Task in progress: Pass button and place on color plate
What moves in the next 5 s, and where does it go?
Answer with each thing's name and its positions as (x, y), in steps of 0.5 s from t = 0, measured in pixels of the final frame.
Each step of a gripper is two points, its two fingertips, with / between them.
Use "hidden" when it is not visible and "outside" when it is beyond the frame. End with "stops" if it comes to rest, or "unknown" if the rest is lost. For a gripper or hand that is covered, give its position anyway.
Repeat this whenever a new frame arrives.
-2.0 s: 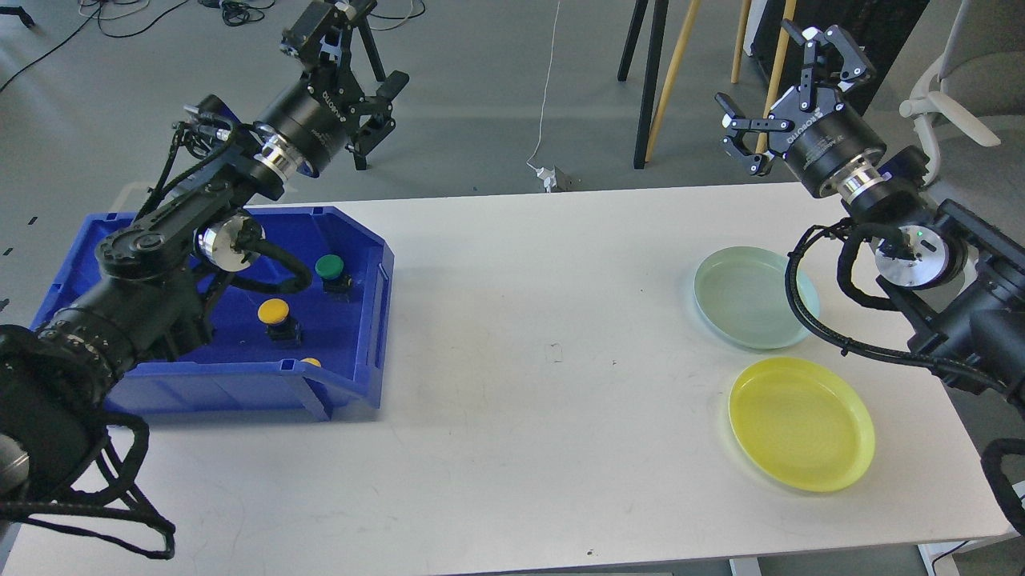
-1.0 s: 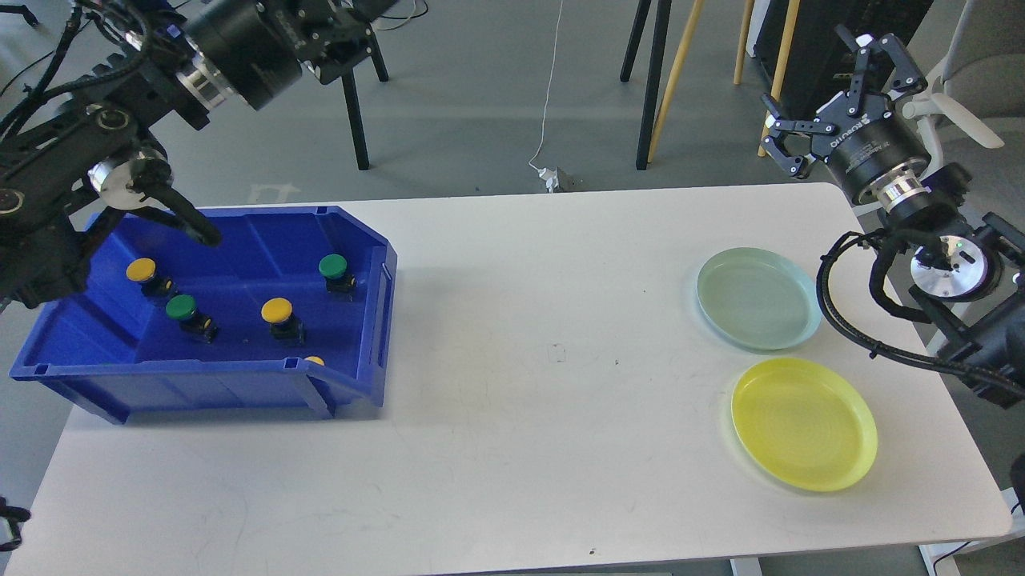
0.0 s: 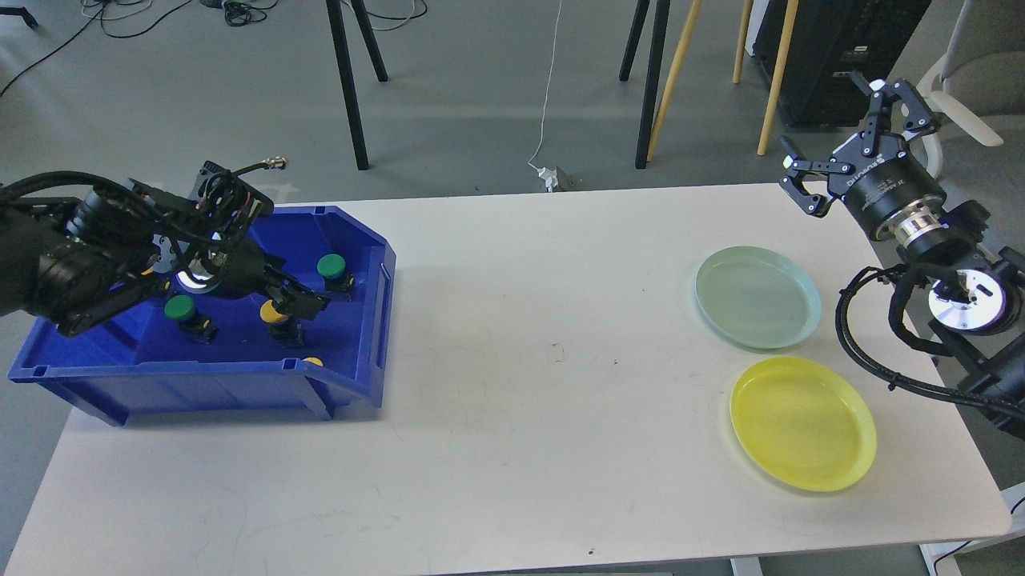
yellow push button: (280, 322) (280, 322) (280, 321) (277, 313) (333, 266) (451, 231) (569, 196) (586, 191) (586, 192) (586, 193) (644, 228)
robot's left gripper: (313, 299)/(269, 267) (303, 323)/(264, 295) (279, 314)/(251, 292) (265, 305)/(263, 303) (297, 245)/(295, 244) (522, 162)/(521, 164) (562, 185)/(560, 187) (564, 188)/(562, 190) (564, 190)/(562, 192) (563, 188)/(561, 190) (565, 169)/(546, 194)
robot's right gripper: (852, 76)/(786, 134) (846, 86)/(781, 143) (841, 98)/(778, 154) (842, 100)/(779, 156) (836, 93)/(772, 150) (774, 155)/(725, 226) (713, 187)/(672, 257) (642, 172)/(610, 240) (611, 158)/(586, 209) (596, 181)/(593, 187) (609, 189)/(609, 190)

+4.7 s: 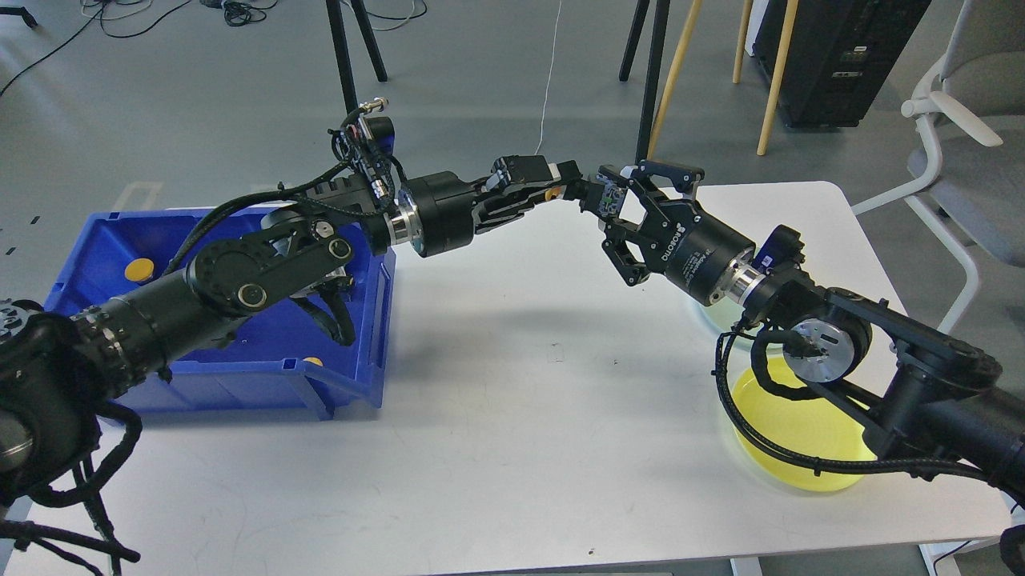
yellow push button: (586, 194) (685, 253) (778, 334) (835, 433) (832, 419) stops
green push button: hidden hidden hidden (189, 318) (189, 318) (189, 318) (190, 319) (195, 320) (200, 320) (268, 272) (418, 182)
robot's left gripper: (566, 180)/(555, 193) (563, 167)/(544, 194) (498, 148)/(480, 177) (319, 235)/(281, 225) (176, 272)/(128, 257) (190, 298)/(143, 284) (200, 312)/(154, 299) (201, 316)/(168, 306) (188, 305)/(183, 303) (201, 278)/(198, 277) (398, 158)/(396, 159)
robot's right gripper: (599, 183)/(599, 184) (625, 200)/(625, 200) (807, 351)/(807, 352) (866, 405)/(850, 467) (902, 348)/(877, 412) (920, 281)/(881, 344) (919, 285)/(880, 348) (917, 289)/(879, 352) (915, 292)/(876, 355) (913, 287)/(875, 350) (852, 176)/(807, 246)

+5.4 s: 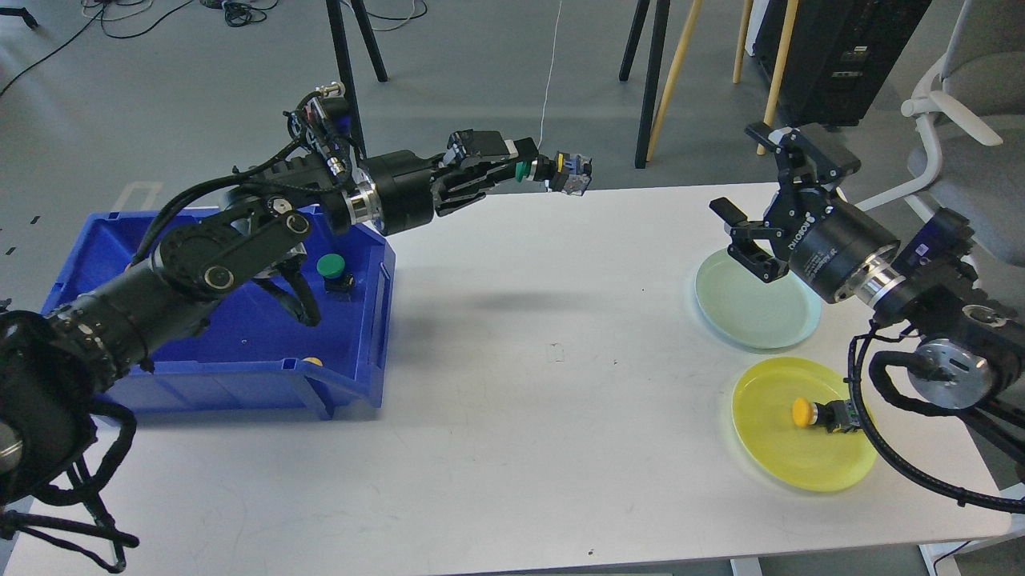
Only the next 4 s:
green push button: (554, 171) (583, 173) (575, 170) (575, 169) (576, 166) (584, 165) (645, 212) (709, 263) (738, 286)
robot's left gripper: (523, 166)/(522, 169) (552, 170)/(550, 173) (545, 167)/(543, 171) (545, 166)/(543, 170) (545, 165)/(543, 170) (539, 140)/(526, 181) stops
robot's right gripper: (747, 130)/(714, 199) (647, 141)/(631, 203) (612, 140)/(598, 193) (606, 141)/(594, 186) (595, 160)/(594, 162) (608, 160)/(608, 160) (734, 247)/(734, 247) (762, 260)/(736, 289) (779, 255)/(734, 298)

